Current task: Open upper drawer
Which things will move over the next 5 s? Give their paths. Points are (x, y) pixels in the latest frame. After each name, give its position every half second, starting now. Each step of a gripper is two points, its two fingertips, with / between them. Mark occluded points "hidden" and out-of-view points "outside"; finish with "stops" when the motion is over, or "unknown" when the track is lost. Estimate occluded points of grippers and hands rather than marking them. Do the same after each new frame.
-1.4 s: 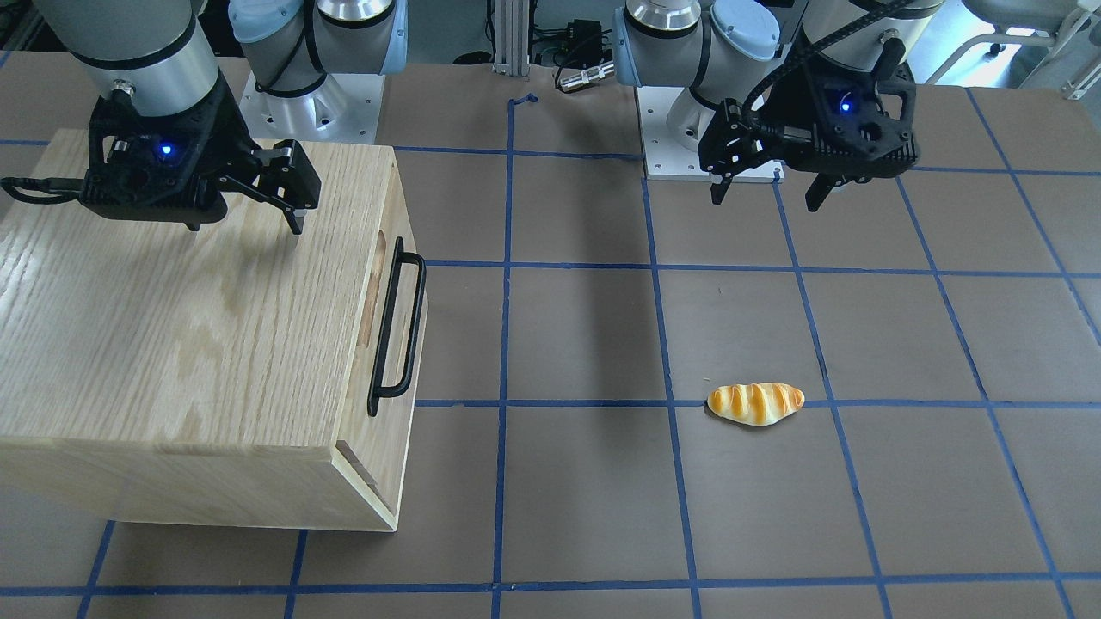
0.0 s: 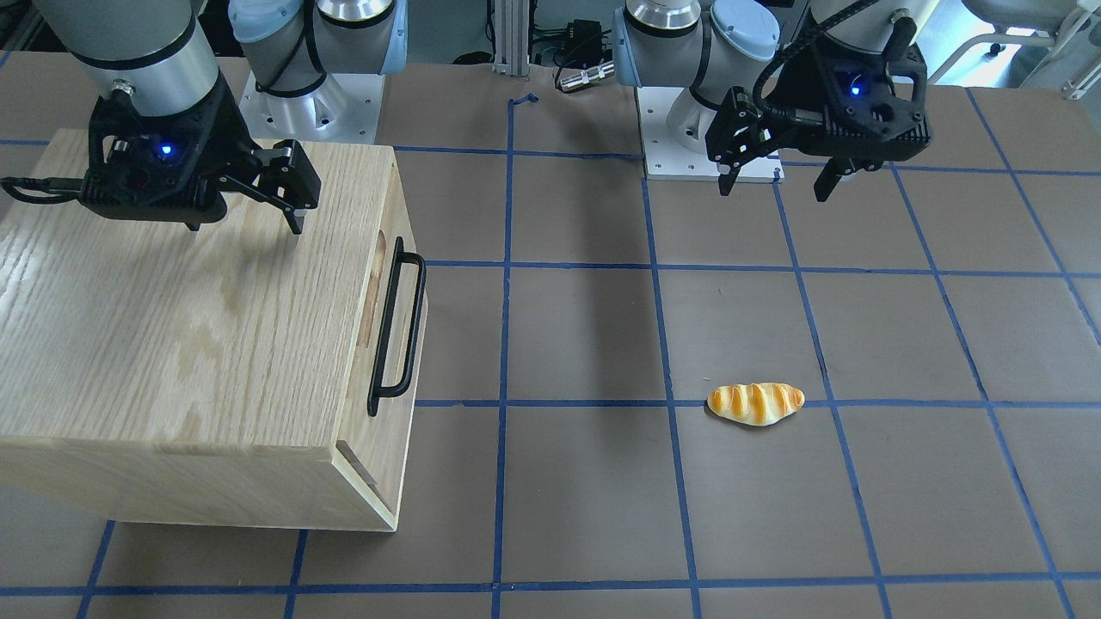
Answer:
wooden upper drawer with black handle: (244, 330) (244, 330) (244, 330) (244, 330) (244, 330) (244, 330) (244, 330) (247, 330) (257, 330) (282, 330) (326, 330)
robot's left gripper: (814, 194)/(727, 190) (803, 210)/(717, 204) (692, 277)/(617, 268) (558, 319)/(482, 309) (490, 328)/(414, 313) (471, 334)/(395, 318) (472, 338)/(398, 322) (480, 342)/(407, 325) (496, 345)/(422, 327) (519, 352)/(445, 334) (557, 363)/(483, 343)

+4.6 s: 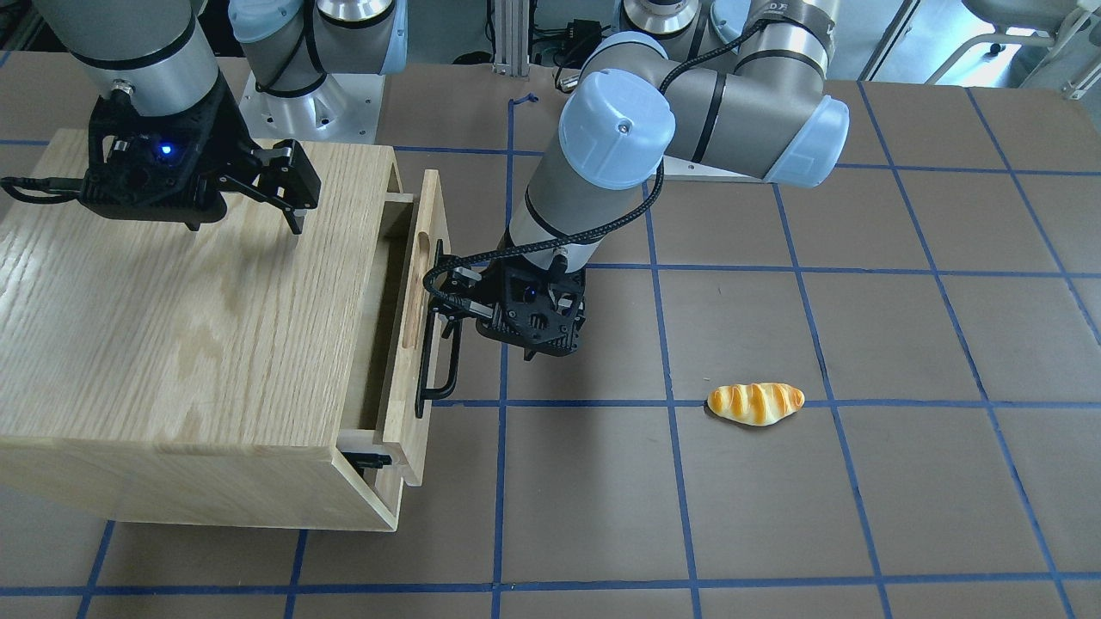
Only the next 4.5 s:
wooden upper drawer with black handle: (287, 330) (335, 330) (378, 330) (394, 330) (398, 330) stops
robot's left gripper: (524, 354)/(450, 335) (569, 365)/(496, 345) (612, 368)/(538, 349) (628, 370)/(555, 353) (637, 358)/(563, 340) (667, 316)/(593, 300) (774, 272)/(694, 264) (794, 223)/(707, 217) stops

